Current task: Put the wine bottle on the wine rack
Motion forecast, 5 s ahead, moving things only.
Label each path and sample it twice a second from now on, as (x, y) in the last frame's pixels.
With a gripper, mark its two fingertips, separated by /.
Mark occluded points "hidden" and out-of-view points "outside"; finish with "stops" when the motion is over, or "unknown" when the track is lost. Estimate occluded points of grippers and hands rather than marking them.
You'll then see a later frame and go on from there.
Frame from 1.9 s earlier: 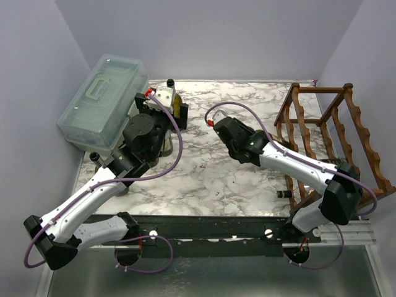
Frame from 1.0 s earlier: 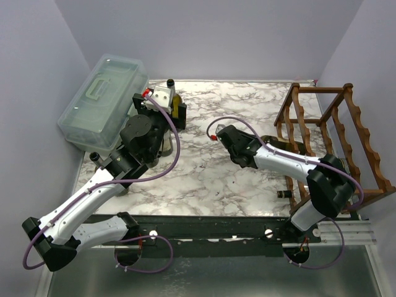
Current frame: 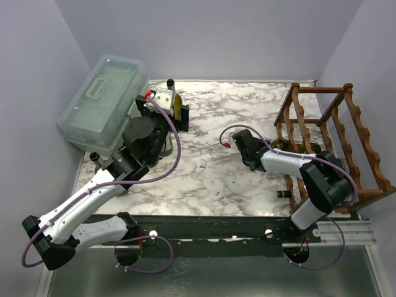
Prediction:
dark green wine bottle: (293, 147) (293, 147) (293, 147) (293, 147) (293, 147) (293, 147) (293, 147) (295, 146) (297, 144) (302, 145) (306, 146)
robot's left gripper: (160, 98)/(187, 105) (161, 99)/(189, 106) (168, 101)/(195, 109) (176, 104)/(201, 113) stops
robot's right gripper: (265, 147)/(267, 142) (259, 156)/(262, 146) (249, 156)/(258, 137) (243, 123)/(267, 114) (238, 140)/(261, 140) (249, 143)/(267, 154) (250, 143)/(265, 152) (253, 146)/(264, 153) (257, 152)/(264, 157) (261, 153)/(266, 158) (265, 152)/(269, 157)

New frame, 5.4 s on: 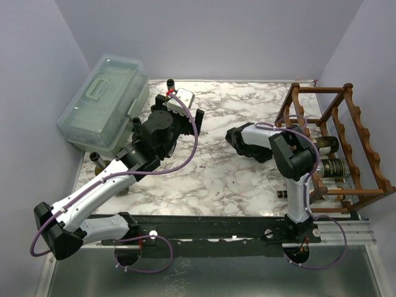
green wine bottle with cream label: (163, 135) (163, 135) (163, 135) (163, 135) (163, 135) (163, 135) (163, 135) (162, 135) (161, 134) (163, 132) (177, 130)
robot's left gripper: (175, 103)/(200, 113) (175, 103)/(200, 113) (175, 103)/(200, 113) (175, 103)/(200, 113) (172, 102)/(197, 112) (151, 96)/(179, 103) (147, 94)/(175, 99) (141, 94)/(170, 98) stops
robot's right gripper: (268, 153)/(271, 158) (271, 151)/(274, 156) (275, 153)/(277, 158) (269, 146)/(279, 157) (243, 142)/(258, 148) (194, 133)/(205, 129) (161, 115)/(171, 107) (149, 117)/(161, 110) (149, 117)/(158, 112) (159, 110)/(165, 108) (179, 110)/(184, 109)

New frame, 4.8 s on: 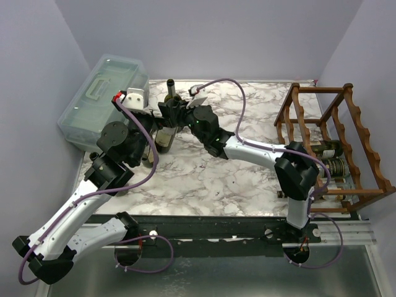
green wine bottle with cream label: (166, 131) (197, 128) (223, 124) (241, 121) (251, 122) (259, 123) (261, 121) (267, 123) (275, 126) (286, 129) (289, 129)
robot's left gripper: (142, 94)/(171, 98) (143, 94)/(171, 99) (145, 95)/(173, 100) (146, 96)/(174, 100) (149, 96)/(176, 101) stops
robot's right gripper: (169, 109)/(175, 108) (198, 109)/(204, 109) (219, 107)/(225, 106) (228, 107)/(233, 104) (230, 107)/(234, 104) (235, 114)/(238, 110) (236, 116)/(239, 112) (240, 120)/(241, 116) (249, 125)/(251, 120) (260, 127)/(262, 122) (255, 137)/(262, 123)

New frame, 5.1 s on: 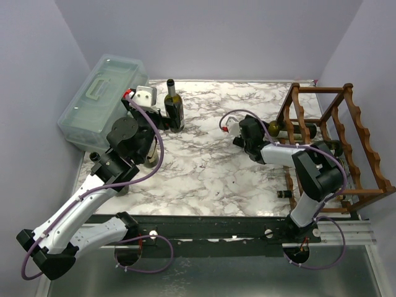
green wine bottle with cream label: (289, 129) (289, 129) (289, 129) (292, 129) (296, 128) (301, 129) (306, 130) stops
robot's right gripper: (252, 138)/(262, 122) (243, 134)/(255, 123) (248, 130)/(254, 123) (250, 129)/(253, 125) (254, 133)/(257, 129) (263, 133)/(266, 129) (265, 136)/(268, 132) (257, 137)/(267, 128) (235, 134)/(251, 124) (200, 111)/(215, 106) (181, 99)/(193, 97)

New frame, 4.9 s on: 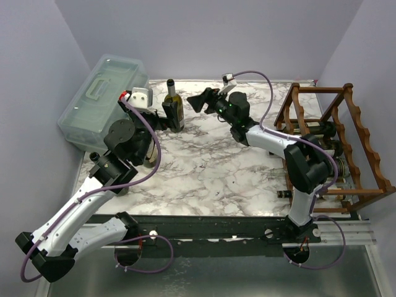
olive wine bottle with brown label: (174, 110) (174, 110) (174, 110) (176, 110) (183, 112) (191, 114) (215, 109) (242, 104) (256, 101) (260, 103) (265, 105)
robot's right gripper: (187, 99)/(199, 98) (166, 87)/(180, 84) (164, 88)/(175, 86) (164, 90)/(173, 88) (170, 90)/(176, 89) (184, 96)/(190, 95) (207, 91)/(214, 88) (223, 90)/(229, 86) (228, 93)/(232, 88) (233, 97)/(235, 92) (238, 104)/(240, 99)

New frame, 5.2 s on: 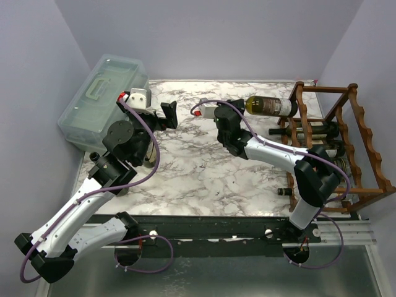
olive wine bottle with brown label: (267, 106) (268, 106) (273, 108) (283, 110) (294, 112) (301, 113) (308, 113) (313, 114) (315, 113) (319, 113) (322, 113)
robot's left gripper: (147, 97)/(175, 101) (147, 97)/(175, 101) (148, 97)/(175, 101) (150, 98)/(177, 102) (151, 99)/(179, 103) (153, 99)/(180, 104) (155, 100)/(182, 105) stops
robot's right gripper: (240, 104)/(241, 99) (242, 104)/(244, 99) (248, 105)/(250, 100) (257, 107)/(259, 102) (267, 112)/(269, 107) (275, 112)/(277, 108) (279, 115)/(281, 111) (284, 117)/(286, 113) (282, 120)/(284, 116) (283, 121)/(285, 117) (279, 133)/(280, 131)

